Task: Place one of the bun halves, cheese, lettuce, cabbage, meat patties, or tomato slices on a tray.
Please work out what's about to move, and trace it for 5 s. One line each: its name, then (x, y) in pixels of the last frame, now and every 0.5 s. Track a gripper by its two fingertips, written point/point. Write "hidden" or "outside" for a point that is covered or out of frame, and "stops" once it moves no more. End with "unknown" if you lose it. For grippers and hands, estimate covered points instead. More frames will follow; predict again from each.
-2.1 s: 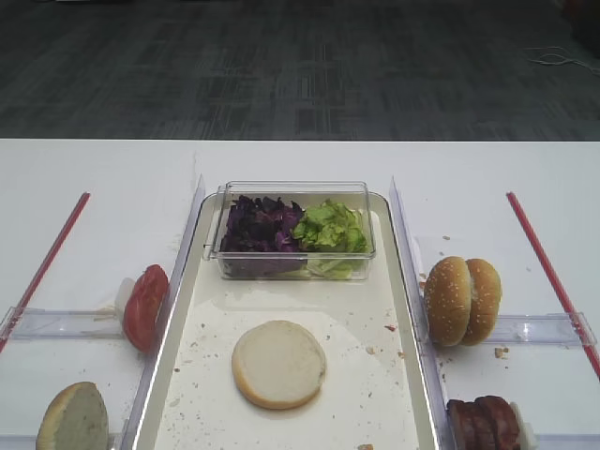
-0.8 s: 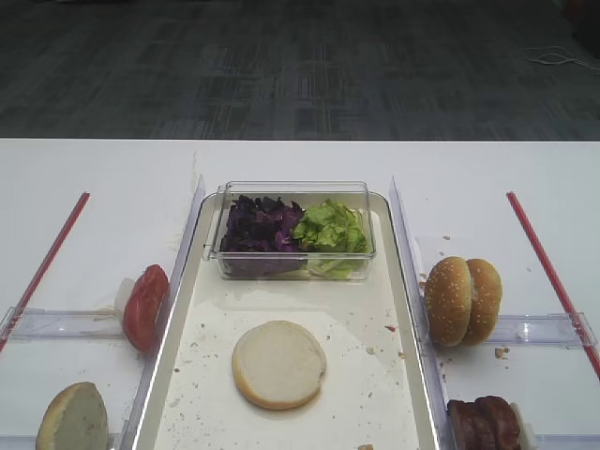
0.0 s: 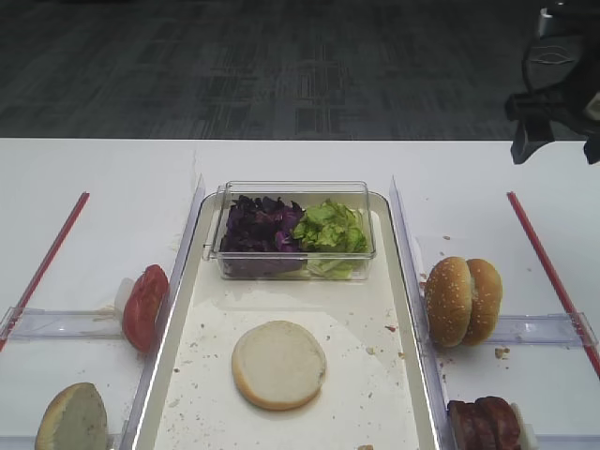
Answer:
robot's right gripper: (525, 156)/(582, 155) (514, 192)/(568, 191) (502, 197)/(555, 194) (387, 206)/(435, 194) (308, 243)/(356, 220) (313, 240)/(361, 217) (311, 225)/(350, 207) (304, 238)/(342, 222) (307, 248)/(341, 234) (313, 249)/(339, 238) (324, 246)/(330, 243)

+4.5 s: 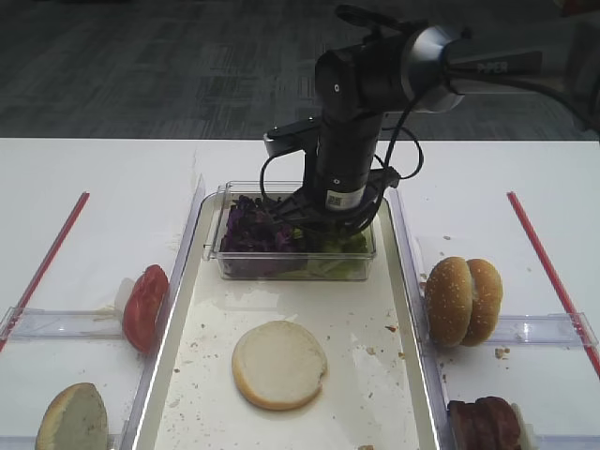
green lettuce leaf: (330, 233) (329, 233) (326, 227) (319, 212) (313, 198) (310, 190) (293, 162) (262, 157) (235, 171) (275, 236) (267, 335)
robot's right gripper: (313, 249)/(339, 238) (323, 246)/(330, 243) (328, 246)/(333, 244) (327, 218)/(332, 216) (314, 172)/(319, 170) (314, 168)/(319, 167) (295, 129)/(301, 129) (263, 127)/(269, 125) (231, 127)/(238, 125) (278, 197)/(284, 194) (269, 304)/(276, 299)

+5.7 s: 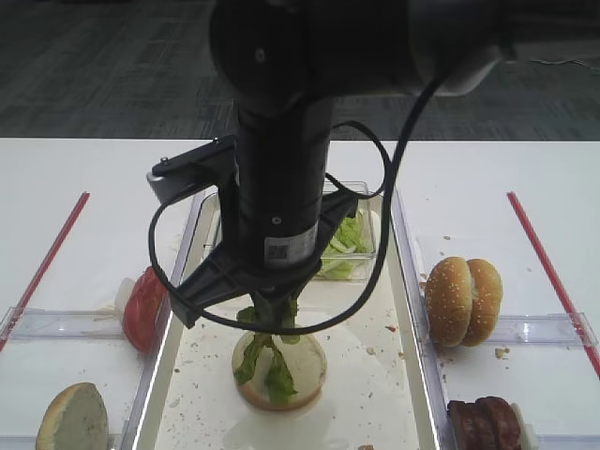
green lettuce leaf: (268, 351) (272, 360) (273, 365) (275, 367) (288, 365) stops
robot's right gripper: (265, 322)/(271, 318) (275, 351)/(280, 346) (271, 368)/(277, 363) (268, 371)/(278, 361) (247, 382)/(289, 346) (243, 399)/(297, 350) (259, 396)/(310, 345) (246, 349)/(298, 300) (220, 305)/(275, 258) (223, 300)/(277, 253) (311, 220)/(364, 191)

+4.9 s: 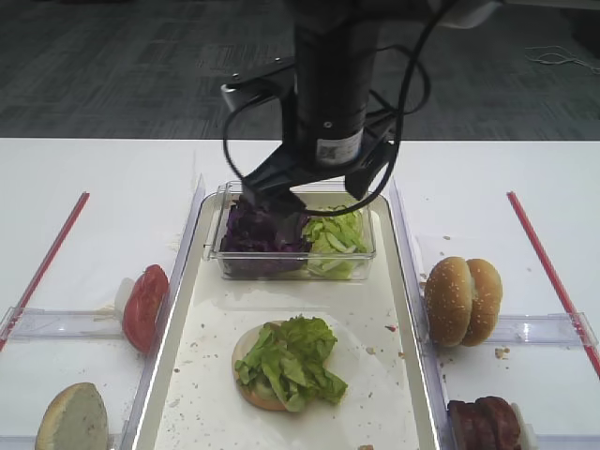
robot's right gripper: (294, 231)/(347, 199) (402, 179)/(457, 161) (479, 161)/(538, 150) (515, 157)/(577, 149) (540, 137)/outside outside outside outside outside outside outside

